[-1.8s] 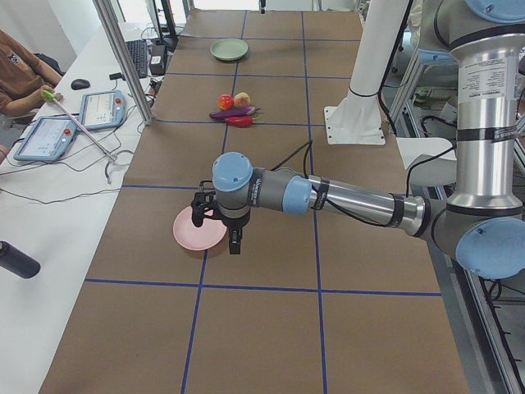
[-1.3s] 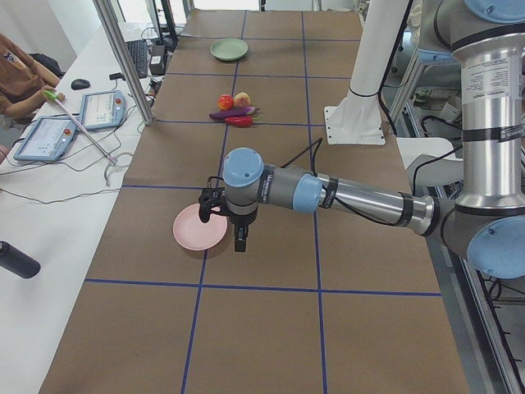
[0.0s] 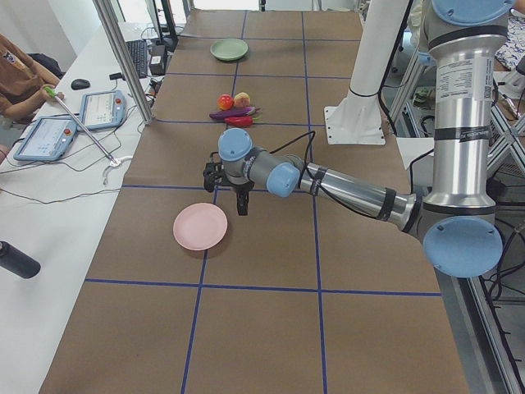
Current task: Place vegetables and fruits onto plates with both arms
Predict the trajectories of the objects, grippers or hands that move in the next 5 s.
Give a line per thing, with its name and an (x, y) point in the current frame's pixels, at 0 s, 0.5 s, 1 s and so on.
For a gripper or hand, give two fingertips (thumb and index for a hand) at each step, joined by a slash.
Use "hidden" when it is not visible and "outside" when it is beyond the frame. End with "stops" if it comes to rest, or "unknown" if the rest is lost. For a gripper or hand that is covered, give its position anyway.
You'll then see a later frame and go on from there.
red chili pepper: (240, 121) (240, 121) (240, 121) (240, 121) (240, 121) (240, 121) (237, 119) (231, 125) (221, 154) (215, 168) (212, 174)
robot's left gripper: (244, 213)/(245, 188) (247, 163)/(248, 144) (253, 138)/(255, 122) (251, 127)/(253, 114) (247, 126)/(249, 113) (247, 128)/(249, 116) (248, 128)/(249, 121) (240, 127)/(240, 122) (230, 165)/(230, 159) (225, 180)/(225, 173) (225, 180)/(225, 173)
robot's right gripper: (263, 13)/(262, 6) (262, 13)/(261, 7) (260, 15)/(257, 10) (258, 22)/(256, 18) (256, 29)/(256, 25) (258, 32)/(257, 28) (256, 38)/(256, 34) (254, 54)/(255, 49) (251, 80)/(257, 73) (244, 95)/(251, 89) (242, 97)/(249, 91)

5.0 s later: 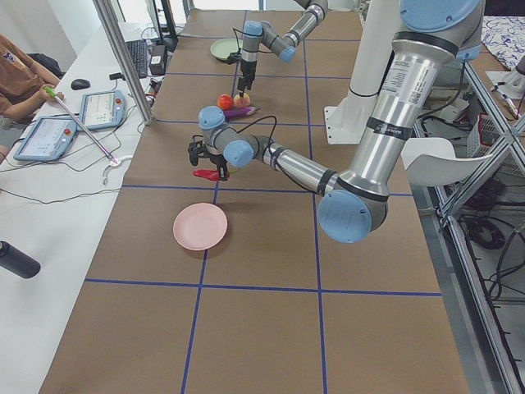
red chili pepper: (212, 174) (212, 174) (212, 174) (212, 174) (210, 179) (204, 193) (198, 208) (197, 225) (198, 232) stops
yellow-pink peach: (242, 100) (242, 100) (242, 100) (242, 100) (241, 97) (236, 87) (232, 77) (225, 61) (224, 51) (227, 46) (231, 41)
green-handled grabber stick: (84, 131) (84, 131) (84, 131) (84, 131) (84, 131) (84, 131) (84, 131) (84, 131) (75, 132) (60, 134) (45, 136)
human hand on the left: (49, 87)/(54, 94) (49, 87)/(54, 94) (49, 87)/(54, 94) (49, 87)/(54, 94) (49, 87)/(54, 94) (49, 87)/(54, 94) (49, 87)/(54, 94) (49, 87)/(54, 94) (46, 88)/(51, 95) (42, 88)/(47, 95) (37, 89)/(42, 96)
human hand on the right: (58, 93)/(63, 97) (58, 93)/(63, 97) (58, 93)/(63, 97) (58, 93)/(63, 97) (58, 93)/(63, 97) (58, 93)/(63, 97) (58, 93)/(63, 97) (58, 93)/(63, 97) (55, 93)/(60, 97) (50, 92)/(55, 98) (45, 92)/(50, 98)
robot's left gripper: (225, 180)/(225, 173) (225, 180)/(225, 173) (225, 179)/(225, 172) (225, 179)/(225, 172) (225, 179)/(225, 172) (223, 178)/(223, 171) (211, 205)/(211, 198) (203, 233)/(204, 225) (197, 213)/(198, 197) (212, 161)/(211, 145) (232, 129)/(230, 115)
robot's right gripper: (242, 97)/(249, 91) (240, 98)/(247, 92) (239, 100)/(246, 94) (240, 103)/(247, 96) (240, 104)/(247, 97) (240, 104)/(245, 98) (231, 84)/(238, 80) (224, 63)/(230, 58) (219, 50)/(224, 44) (224, 44)/(227, 37) (230, 41)/(233, 33)

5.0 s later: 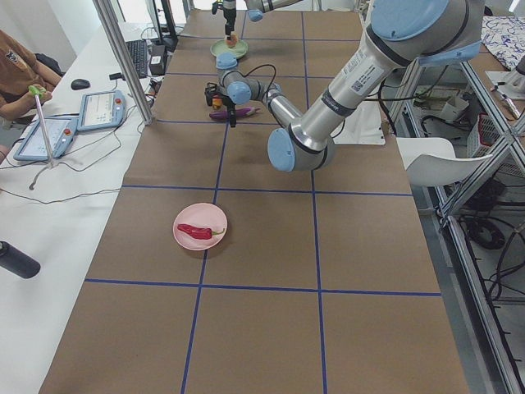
purple eggplant: (233, 113) (233, 113) (233, 113) (233, 114) (230, 109) (224, 118) (217, 135) (214, 143) stops
black water bottle: (16, 259) (15, 259) (14, 257) (15, 251) (26, 223) (37, 196) (47, 178) (50, 171) (50, 171) (50, 171) (44, 147)
green-handled grabber stick: (44, 136) (33, 169) (23, 190) (19, 188) (20, 167) (22, 146) (24, 129) (41, 118) (67, 110) (80, 123) (85, 129)
human hand on the left: (37, 89)/(42, 96) (33, 101)/(37, 108) (26, 107)/(31, 115) (16, 104)/(20, 112) (6, 90)/(10, 99) (2, 79)/(6, 87) (2, 72)/(7, 80) (13, 71)/(18, 79) (29, 74)/(35, 82) (41, 79)/(50, 91) (38, 73)/(48, 84)
human hand on the right: (45, 92)/(49, 98) (41, 104)/(44, 111) (35, 111)/(38, 118) (24, 106)/(27, 113) (12, 91)/(16, 98) (8, 80)/(12, 87) (9, 75)/(12, 81) (20, 75)/(22, 81) (35, 79)/(39, 84) (47, 86)/(52, 92) (49, 85)/(56, 92)
robot's left gripper: (233, 128)/(231, 114) (241, 118)/(239, 105) (243, 119)/(241, 107) (244, 120)/(242, 110) (245, 116)/(244, 111) (231, 116)/(230, 111) (229, 143)/(228, 137) (229, 147)/(228, 142) stops
robot's right gripper: (230, 41)/(233, 33) (226, 44)/(229, 38) (224, 57)/(228, 52) (225, 65)/(229, 59) (224, 69)/(228, 63) (217, 77)/(222, 71) (214, 90)/(222, 83) (212, 96)/(223, 91) (215, 100)/(225, 95) stops

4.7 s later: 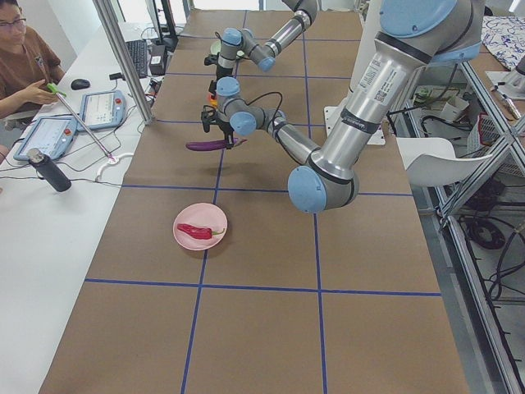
purple eggplant: (213, 145) (212, 146) (212, 146) (211, 147) (209, 180) (208, 199) (208, 209) (208, 220) stops
red-yellow round fruit: (216, 98) (215, 97) (214, 95) (213, 94) (211, 74) (215, 60) (221, 51) (228, 41) (232, 45) (235, 48) (237, 48)
black water bottle: (50, 171) (39, 132) (29, 92) (18, 53) (31, 62) (37, 66) (41, 68) (44, 71) stops
human hand on the left: (45, 81)/(56, 94) (33, 68)/(44, 78) (22, 56)/(31, 61) (10, 43)/(19, 45) (24, 61)/(37, 62) (33, 71)/(45, 73) (40, 76)/(48, 81) (46, 81)/(52, 88) stops
human hand on the right: (51, 89)/(57, 95) (48, 82)/(54, 90) (46, 75)/(51, 85) (44, 68)/(48, 81) (34, 60)/(38, 69) (32, 58)/(38, 65) (35, 59)/(42, 65) (38, 61)/(47, 65) stops
robot's left gripper: (229, 149)/(228, 143) (229, 149)/(228, 143) (229, 149)/(228, 143) (226, 151)/(225, 145) (224, 184)/(224, 178) (228, 213)/(227, 207) (225, 224)/(223, 210) (217, 212)/(213, 193) (216, 197)/(211, 178) (218, 191)/(213, 172) (219, 192)/(214, 173)
robot's right gripper: (214, 100)/(224, 95) (213, 100)/(223, 95) (213, 101)/(222, 96) (211, 96)/(219, 92) (207, 75)/(215, 72) (210, 57)/(217, 54) (213, 44)/(220, 41) (224, 43)/(230, 39) (230, 46)/(235, 40) (229, 44)/(235, 39) (229, 38)/(233, 34)

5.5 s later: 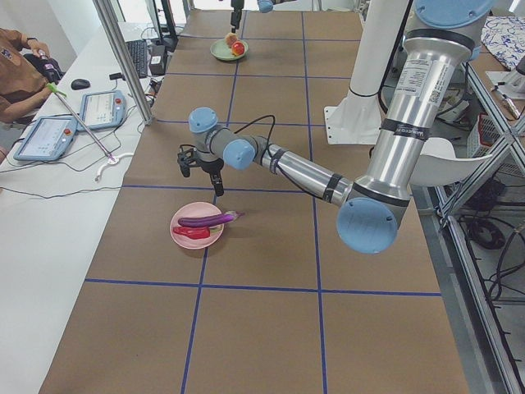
black water bottle: (48, 71) (27, 51) (7, 31) (3, 21) (3, 21) (14, 40) (26, 51) (38, 62) (50, 73) stops
human hand on the left: (47, 85)/(52, 90) (25, 58)/(30, 57) (3, 31)/(8, 23) outside outside (8, 38)/(22, 35) (21, 53)/(32, 53) (34, 68)/(42, 71) (47, 84)/(52, 89) stops
human hand on the right: (35, 53)/(46, 57) (33, 57)/(41, 63) (31, 61)/(36, 68) (31, 61)/(37, 68) (31, 61)/(38, 68) (31, 61)/(39, 67) (37, 63)/(45, 69) (43, 65)/(52, 72) (49, 66)/(58, 74) (46, 66)/(56, 71) (42, 64)/(53, 68)
robot's left gripper: (220, 195)/(215, 176) (219, 194)/(215, 174) (218, 194)/(216, 174) (214, 202)/(218, 181) (209, 214)/(216, 193) (210, 238)/(217, 214) (224, 255)/(228, 229) (239, 259)/(242, 232) (243, 267)/(247, 239) (240, 267)/(245, 240) (240, 259)/(245, 232)
robot's right gripper: (233, 34)/(237, 31) (234, 33)/(237, 29) (235, 32)/(237, 28) (237, 31)/(238, 27) (240, 28)/(240, 23) (243, 24)/(242, 19) (247, 18)/(246, 13) (250, 14)/(249, 9) (253, 16)/(252, 10) stops

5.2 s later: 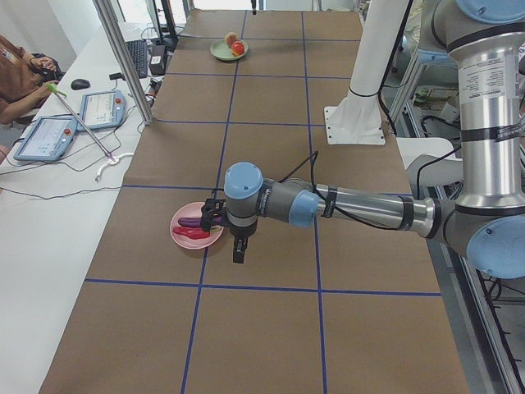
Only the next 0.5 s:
human hand on the left: (48, 83)/(55, 86) (43, 77)/(53, 76)

